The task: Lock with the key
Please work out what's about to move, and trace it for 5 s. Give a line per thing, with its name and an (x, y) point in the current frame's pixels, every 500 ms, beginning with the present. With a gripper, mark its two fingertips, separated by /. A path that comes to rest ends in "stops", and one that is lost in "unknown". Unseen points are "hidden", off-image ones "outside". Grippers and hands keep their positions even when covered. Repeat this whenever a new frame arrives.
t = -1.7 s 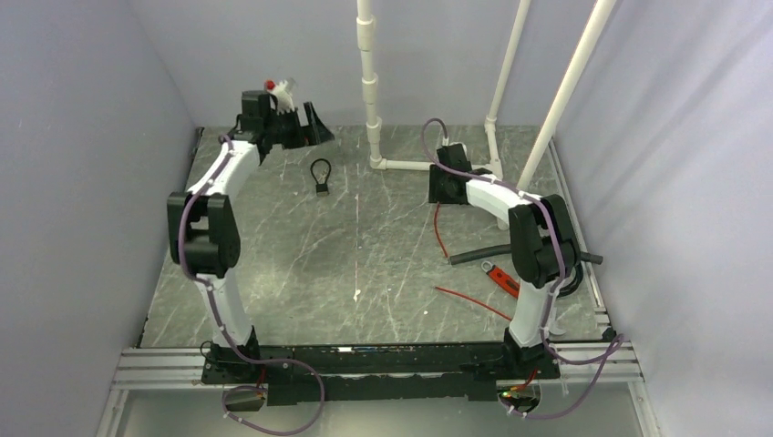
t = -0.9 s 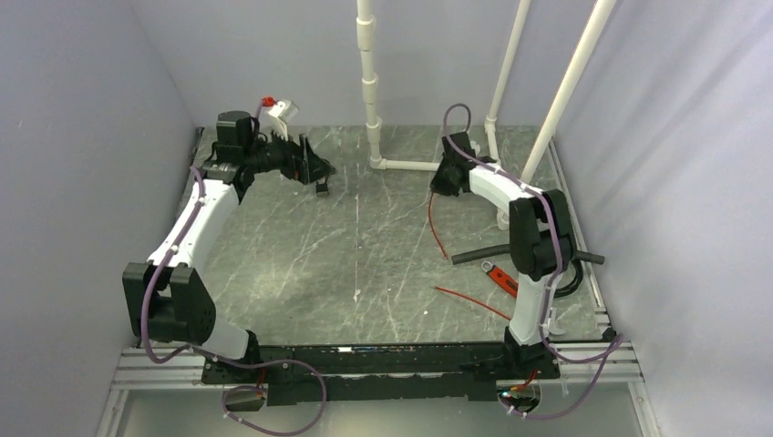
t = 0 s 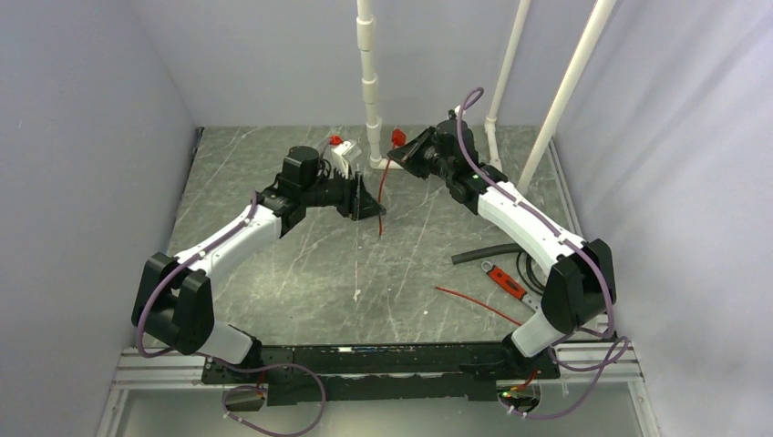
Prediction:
red cable padlock: (386, 176) (383, 191) (381, 205) (383, 213) (385, 221) (385, 212) (385, 203) (386, 173) stops
robot's left gripper: (376, 203)/(385, 210) (384, 213)/(386, 215) (373, 211)/(373, 211) (359, 219)/(359, 219) (352, 226)/(352, 226) (352, 222)/(352, 222) (359, 214)/(359, 214) (380, 166)/(380, 166) (386, 165)/(386, 165) (385, 170)/(385, 170) (386, 176)/(386, 176)
robot's right gripper: (391, 153)/(392, 154) (391, 151)/(391, 152) (399, 158)/(421, 171) (408, 215)/(419, 186) (410, 234)/(411, 203) (405, 249)/(403, 235) (401, 238)/(401, 230) (379, 213)/(380, 206) (378, 202)/(379, 195) (378, 206)/(380, 199) (377, 209)/(379, 202)

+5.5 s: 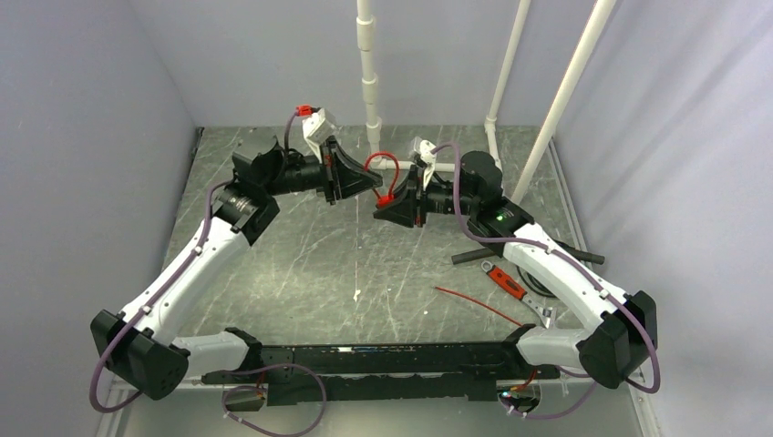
red cable padlock: (383, 177) (380, 171) (380, 166) (381, 157) (381, 148) (382, 141) (380, 145) (378, 149) stops
robot's left gripper: (382, 181)/(382, 181) (388, 181)/(388, 181) (377, 167)/(377, 168) (343, 133)/(351, 149) (384, 146)/(384, 158) (393, 155)/(393, 156) (389, 158)/(389, 159) (387, 156)/(387, 159) (362, 152)/(362, 162) (372, 157)/(373, 159) (376, 169)/(376, 169)
robot's right gripper: (373, 212)/(375, 206) (372, 211)/(373, 205) (371, 202)/(373, 197) (381, 161)/(384, 158) (372, 176)/(373, 172) (368, 184)/(369, 181) (375, 180)/(377, 173) (372, 181)/(372, 180) (373, 183)/(374, 180) (373, 181)/(374, 179) (375, 189)/(376, 185)

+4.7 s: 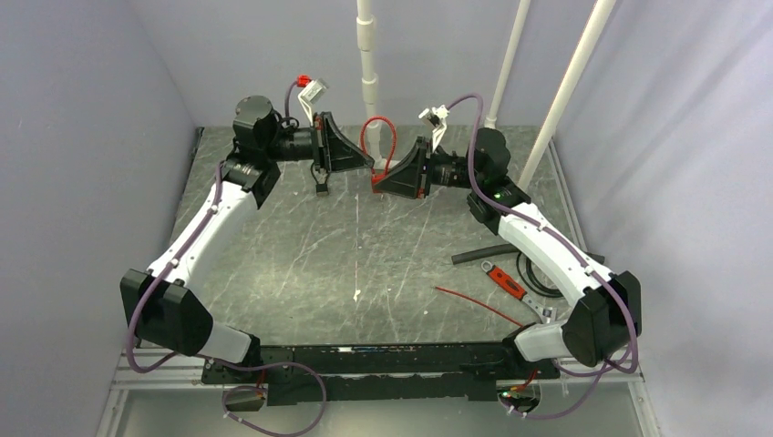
red cable padlock: (379, 151) (383, 157) (386, 163) (393, 152) (408, 118) (412, 113) (413, 110) (408, 111) (391, 127) (391, 123) (390, 119)
small silver keys: (382, 198) (383, 203) (385, 208) (388, 196) (394, 163) (394, 155) (394, 153) (393, 159) (384, 186) (385, 179) (387, 173)
robot's left gripper: (373, 162)/(373, 162) (380, 173)/(380, 173) (380, 183)/(380, 183) (382, 169)/(382, 171) (353, 143)/(361, 154) (385, 152)/(393, 161) (393, 150)/(398, 154) (398, 160)/(398, 160) (387, 181)/(387, 181) (384, 180)/(384, 180) (388, 174)/(388, 174)
robot's right gripper: (374, 185)/(375, 182) (376, 191)/(377, 187) (378, 197)/(380, 194) (376, 186)/(378, 183) (389, 144)/(391, 143) (392, 138)/(394, 137) (392, 136)/(394, 135) (390, 141)/(391, 139) (377, 163)/(377, 160) (374, 158)/(375, 154) (379, 150)/(380, 148)

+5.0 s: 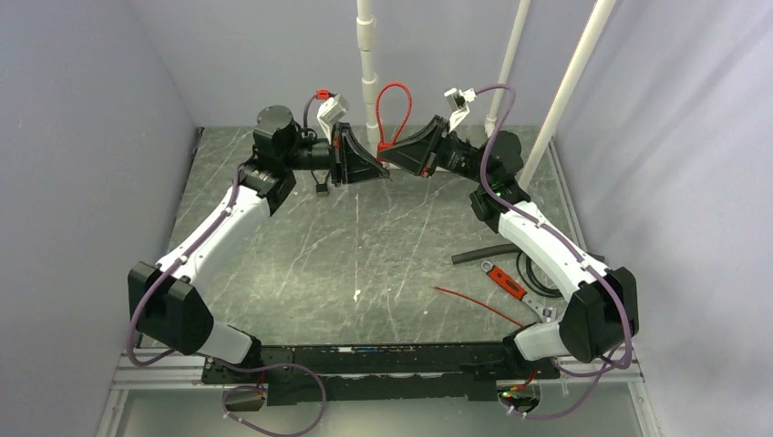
red cable padlock: (391, 118) (409, 102) (425, 87) (421, 92) (414, 97) (410, 103) (400, 114) (363, 156) (337, 191) (344, 200) (353, 201)
small silver keys: (388, 173) (395, 151) (401, 134) (398, 143) (395, 148) (393, 158) (384, 176) (327, 173) (285, 173) (287, 179) (302, 185)
robot's left gripper: (389, 175)/(389, 175) (385, 198)/(384, 201) (379, 159)/(382, 174) (392, 132)/(395, 145) (398, 140)/(398, 141) (398, 153)/(398, 153) (393, 181)/(393, 181) (329, 177)/(329, 177) (281, 172)/(281, 172) (284, 176)/(284, 176) (297, 183)/(297, 183)
robot's right gripper: (380, 150)/(381, 147) (390, 134)/(391, 132) (404, 114)/(406, 112) (397, 125)/(398, 122) (393, 129)/(394, 125) (391, 137)/(392, 134) (391, 135)/(391, 132) (371, 165)/(372, 162) (338, 216)/(341, 216) (342, 220)/(346, 220) (344, 209)/(357, 212)

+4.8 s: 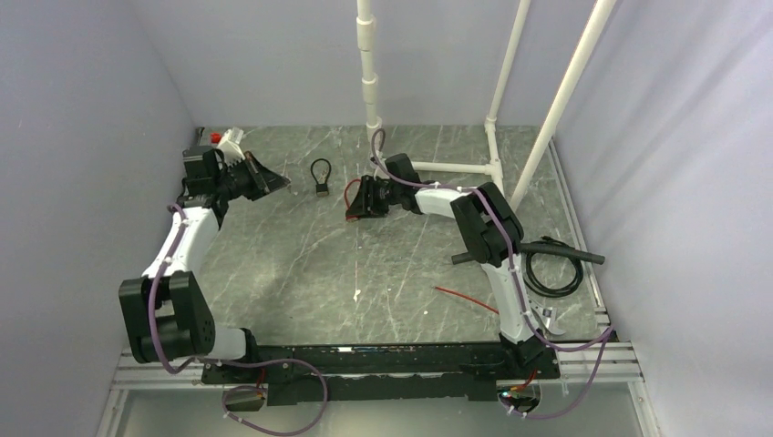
red cable padlock: (484, 307) (484, 307) (484, 307) (484, 307) (484, 307) (484, 307) (484, 307) (476, 300) (452, 280) (428, 260) (409, 244)
small silver keys: (290, 183) (329, 187) (342, 192) hidden hidden hidden hidden hidden hidden hidden hidden
robot's left gripper: (288, 181)/(288, 181) (329, 184)/(329, 184) (349, 189)/(349, 189) (356, 188)/(356, 188) (351, 193)/(359, 192) (346, 153)/(364, 158) (339, 168)/(358, 177) (323, 164)/(345, 174) (322, 165)/(341, 178) (357, 196)/(360, 227) (382, 269)/(371, 290)
robot's right gripper: (346, 215)/(354, 217) (350, 206)/(369, 209) (371, 215)/(389, 204) (420, 237)/(439, 219) (455, 253)/(478, 235) (483, 276)/(502, 259) (476, 303)/(483, 281) (469, 306)/(470, 299) (460, 289)/(461, 288) (428, 251)/(428, 250) (401, 228)/(402, 228)

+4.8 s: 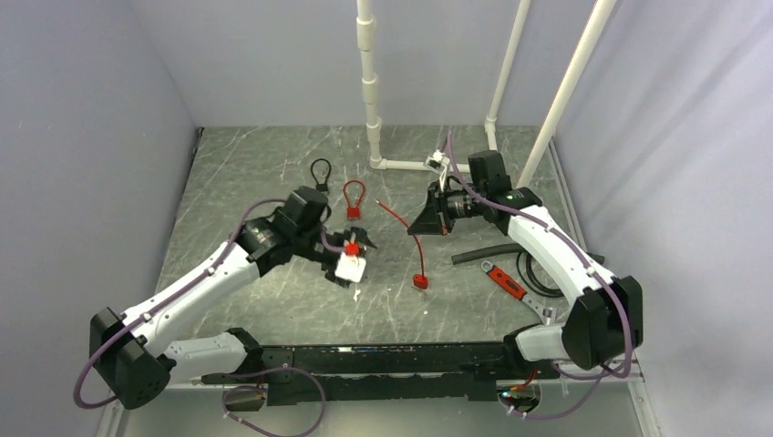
red cable padlock: (413, 244) (402, 244) (390, 244) (388, 233) (387, 219) (372, 218) (355, 220) (357, 219) (358, 218) (358, 218) (364, 212)
robot's left gripper: (375, 248)/(366, 275) (398, 264)/(384, 282) (407, 257)/(395, 266) (407, 259)/(407, 259) (400, 218)/(400, 218) (381, 225)/(381, 225) (378, 221)/(378, 221) (381, 220)/(381, 220) (383, 219)/(383, 219) (384, 219)/(384, 219) (383, 210)/(379, 220)
robot's right gripper: (408, 231)/(408, 231) (391, 229)/(391, 229) (385, 228)/(385, 228) (383, 225)/(384, 225) (410, 188)/(421, 170) (428, 207)/(436, 181) (409, 251)/(412, 233) (402, 247)/(406, 232) (400, 247)/(402, 238) stops

